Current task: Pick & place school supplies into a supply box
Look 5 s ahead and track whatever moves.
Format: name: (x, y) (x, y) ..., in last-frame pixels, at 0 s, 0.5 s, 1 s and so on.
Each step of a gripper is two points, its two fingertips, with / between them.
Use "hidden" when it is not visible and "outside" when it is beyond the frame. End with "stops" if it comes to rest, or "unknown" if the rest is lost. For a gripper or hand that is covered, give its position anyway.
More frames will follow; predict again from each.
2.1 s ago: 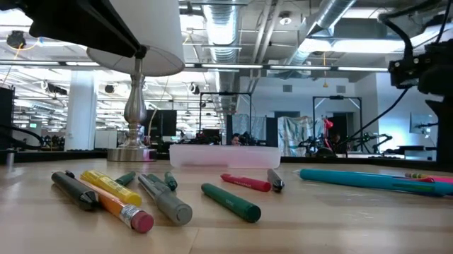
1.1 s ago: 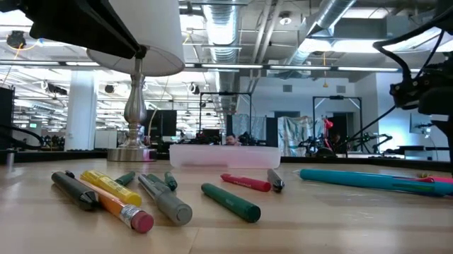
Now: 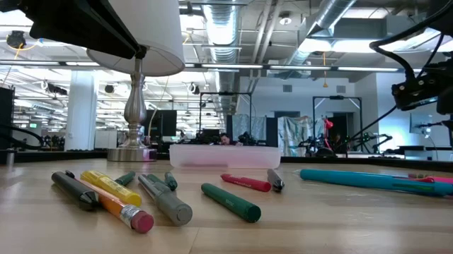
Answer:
yellow pencil: (443, 179) (421, 166) (356, 129) (268, 97) hidden hidden hidden hidden hidden hidden hidden
robot's left gripper: (139, 49)/(136, 53) (133, 58)/(129, 63) (103, 73)/(101, 77) (91, 68)/(88, 72) (90, 64)/(88, 67) (87, 62)/(85, 66) (90, 63)/(87, 66) (94, 85)/(89, 88) (79, 95)/(65, 96) (91, 165)/(76, 169) (77, 169)/(59, 173)
robot's right gripper: outside (415, 165)/(415, 165) (319, 120)/(319, 120) (240, 83)/(240, 83) (215, 110)/(215, 110) (212, 135)/(213, 134) (221, 116)/(224, 116) (276, 102)/(272, 104) (322, 101)/(318, 97) (347, 82)/(344, 78) (379, 74)/(376, 72)

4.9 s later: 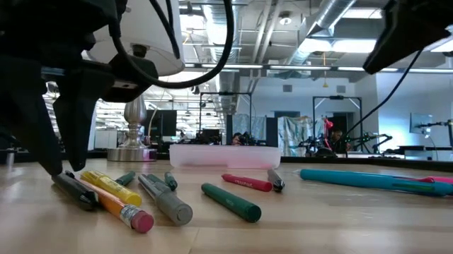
black pen: (74, 190) (74, 190) (76, 190) (79, 190) (82, 190) (79, 189) (82, 190) (64, 187) (43, 185) (38, 184) (14, 180)
orange pencil with pink eraser: (115, 205) (115, 205) (116, 205) (120, 205) (122, 204) (122, 203) (134, 203) (140, 198) (144, 195) stops
yellow highlighter: (111, 188) (111, 188) (112, 188) (116, 187) (119, 187) (120, 187) (125, 186) (131, 184) (135, 183) stops
gray marker: (165, 199) (165, 199) (165, 199) (165, 199) (165, 199) (165, 199) (169, 199) (180, 196) (188, 195) stops
robot's left gripper: (80, 168)/(62, 172) (78, 170)/(59, 173) (69, 180)/(49, 183) (76, 179)/(58, 183) (82, 178)/(65, 182) (91, 162)/(75, 165) (82, 189)/(65, 194) (52, 202)/(40, 205) outside outside outside
robot's right gripper: (370, 72)/(367, 70) (398, 83)/(395, 81) (404, 67)/(399, 67) stops

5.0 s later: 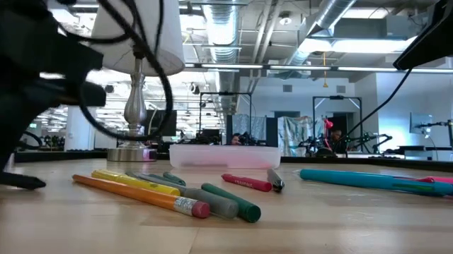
black pen: (13, 180) (95, 123) (192, 115) (219, 123) hidden hidden hidden hidden hidden hidden hidden
robot's left gripper: outside (123, 111)/(121, 112) (207, 118)/(207, 119) (218, 132)/(218, 133) (215, 129)/(216, 134) (190, 109)/(187, 111) (149, 86)/(141, 91) (123, 73)/(114, 78) (103, 68)/(92, 73) (99, 66)/(87, 71) (99, 66)/(87, 71)
robot's right gripper: (401, 67)/(397, 67) (396, 62)/(392, 61) (395, 61)/(392, 61) (396, 77)/(392, 75) (388, 82)/(386, 80) (438, 130)/(436, 128) outside outside outside outside outside

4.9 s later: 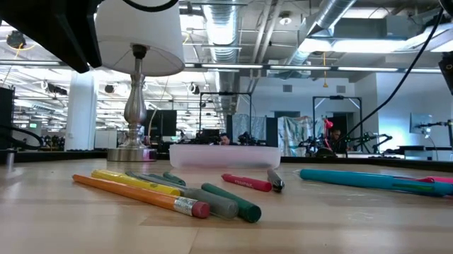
lime green pen: hidden hidden hidden hidden hidden hidden hidden (433, 176) (349, 145) (251, 110) (239, 133)
robot's right gripper: outside outside outside outside outside outside outside (449, 185)/(449, 184) (343, 146)/(344, 145) (252, 113)/(252, 113) (239, 144)/(240, 143)

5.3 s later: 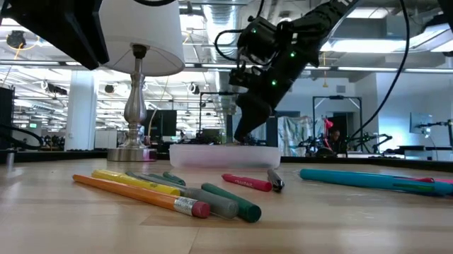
orange pencil with pink eraser: (144, 195) (144, 195) (144, 195) (144, 195) (143, 195) (143, 195) (144, 195) (132, 191) (98, 184) (68, 177) (55, 149)
gray marker: (188, 195) (188, 195) (188, 195) (188, 195) (188, 195) (190, 195) (190, 195) (196, 193) (209, 190) (214, 189) (214, 189)
green crayon: (231, 202) (231, 202) (231, 202) (231, 202) (231, 202) (231, 202) (231, 202) (250, 199) (287, 193) stops
robot's left gripper: (106, 62)/(96, 67) (113, 66)/(101, 71) (107, 104)/(79, 108) (118, 140)/(89, 143) (114, 163)/(80, 168) (121, 187)/(90, 193) (126, 191)/(100, 196) (105, 191)/(97, 193) (49, 198)/(43, 198) (11, 195)/(3, 197) (15, 158)/(13, 159)
robot's right gripper: (235, 138)/(237, 137) (238, 111)/(240, 110) (299, 56)/(294, 58) (360, 21)/(354, 23) outside outside outside (386, 11)/(378, 15) stops

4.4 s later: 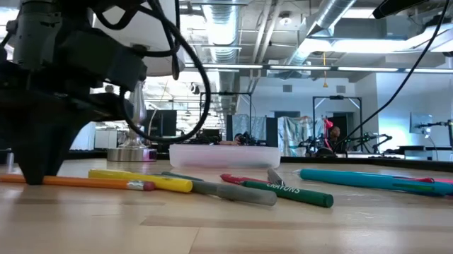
orange pencil with pink eraser: (71, 182) (58, 155) (50, 138) hidden hidden hidden hidden hidden hidden hidden hidden
robot's left gripper: (17, 196)/(10, 197) (13, 173)/(10, 174) (81, 103)/(80, 103) (180, 109)/(180, 109) (204, 121)/(204, 121) (203, 121)/(203, 121) (170, 128)/(170, 128) (114, 132)/(114, 132) (112, 120)/(112, 126) (109, 112)/(109, 121) (108, 113)/(108, 122)
robot's right gripper: (383, 12)/(376, 16) (383, 12)/(376, 16) (383, 12)/(376, 16) (383, 12)/(376, 15) (385, 15)/(377, 18) (349, 35)/(348, 34) (282, 83)/(283, 81) (268, 92)/(270, 93) (255, 113)/(257, 113) (243, 140)/(245, 141) (240, 144)/(242, 145)

